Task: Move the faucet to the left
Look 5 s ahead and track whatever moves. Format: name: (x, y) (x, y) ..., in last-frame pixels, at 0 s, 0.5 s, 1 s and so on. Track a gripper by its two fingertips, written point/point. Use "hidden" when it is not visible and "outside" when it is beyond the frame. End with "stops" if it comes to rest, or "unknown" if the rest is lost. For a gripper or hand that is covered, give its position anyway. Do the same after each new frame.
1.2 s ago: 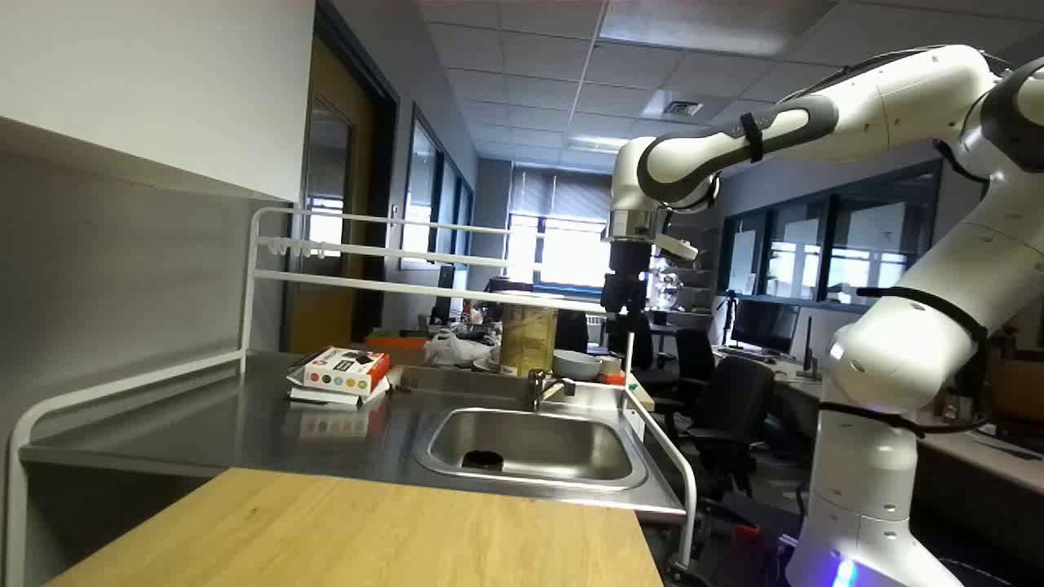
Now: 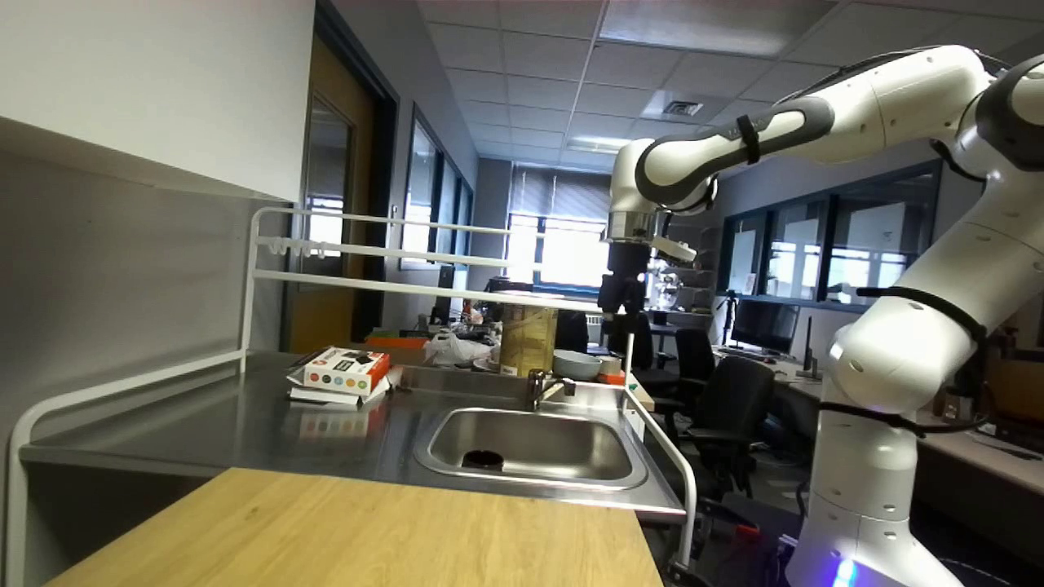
chrome faucet: (548, 388) (548, 388) (548, 388) (548, 388) (548, 389) (547, 389) (547, 390) (540, 390) (532, 390) (525, 389) (522, 388)
gripper: (628, 331)/(609, 333) (608, 337)/(581, 336) (593, 355)/(558, 353) (580, 371)/(545, 368) (578, 391)/(544, 389) (566, 399)/(553, 399) (558, 401)/(554, 401) (546, 401)/(543, 402) (528, 401)/(525, 402) (516, 404)/(515, 404) (512, 402)/(511, 403)

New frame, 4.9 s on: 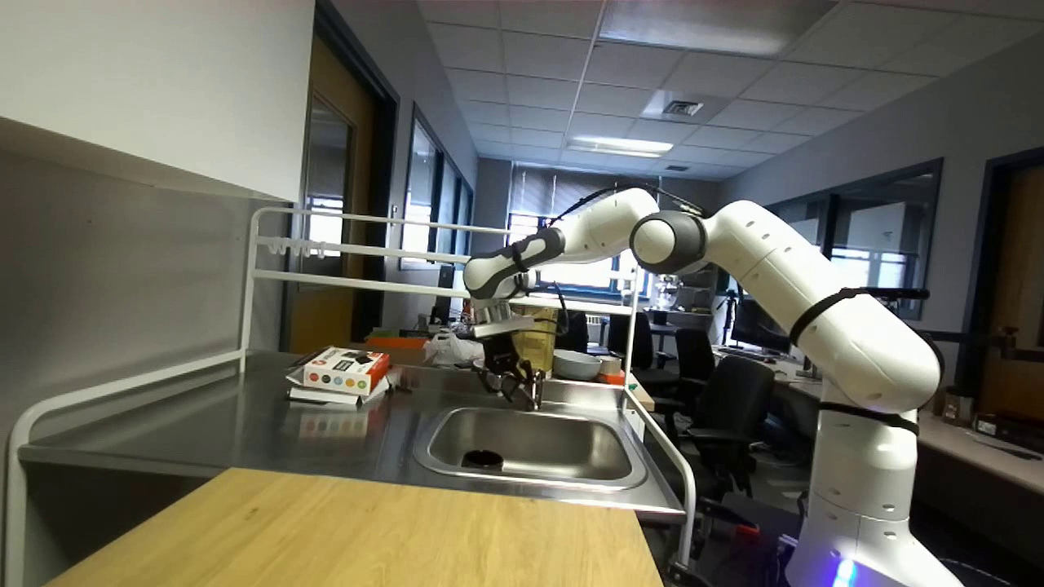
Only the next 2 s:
gripper: (512, 403)/(511, 403) (511, 402)/(509, 402) (514, 394)/(492, 399) (508, 378)/(472, 386) unknown

